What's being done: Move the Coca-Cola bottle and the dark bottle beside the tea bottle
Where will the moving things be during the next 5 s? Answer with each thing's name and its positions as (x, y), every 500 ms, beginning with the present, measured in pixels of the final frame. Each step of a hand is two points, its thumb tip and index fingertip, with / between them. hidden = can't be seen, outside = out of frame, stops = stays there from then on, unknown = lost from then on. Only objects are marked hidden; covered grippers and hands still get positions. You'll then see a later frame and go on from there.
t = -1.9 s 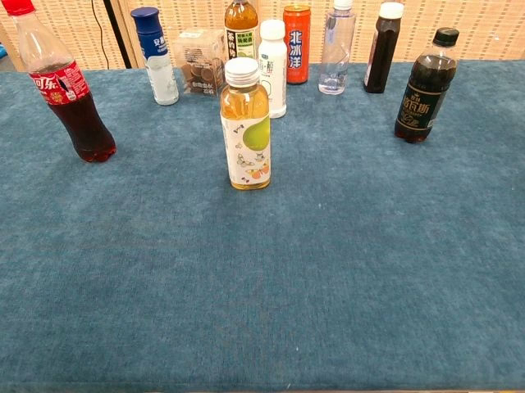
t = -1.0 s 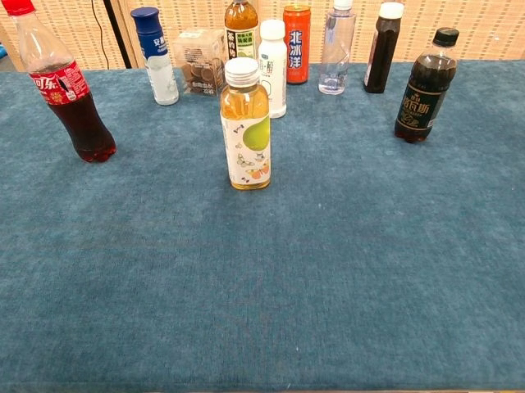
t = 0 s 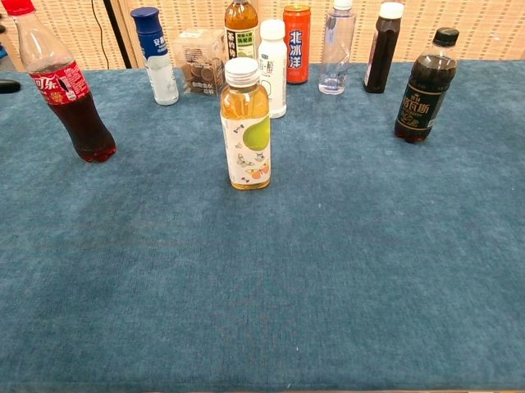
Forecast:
Coca-Cola bottle with red label: (63, 86) (66, 86) (76, 84) (108, 72) (169, 88) (176, 95) (183, 100) (187, 98) stops
left robot hand: (18, 86)/(4, 29) (83, 109)/(68, 59) (99, 104)/(83, 65) (130, 94)/(113, 54) (189, 116)/(175, 69) (197, 125)/(181, 78) (177, 132)/(160, 73) (69, 86)/(47, 37) outside outside outside

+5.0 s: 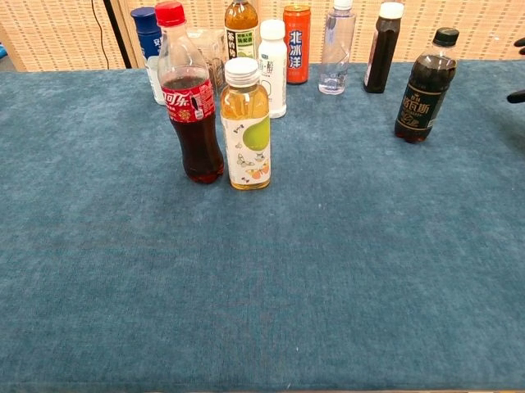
dark kvass bottle with black cap: (427, 88) (427, 88) (427, 88) (427, 77) (442, 65) (413, 118) (343, 122) (319, 126) (320, 132) stops
right robot hand: (509, 98)/(515, 44) (460, 109)/(466, 63) (421, 103)/(427, 62) (416, 84)/(424, 54) (431, 77)/(442, 37) (404, 140)/(406, 88) (335, 144)/(339, 89) (310, 147)/(315, 93) (311, 153)/(316, 98) (317, 163)/(310, 94) (375, 149)/(351, 59)

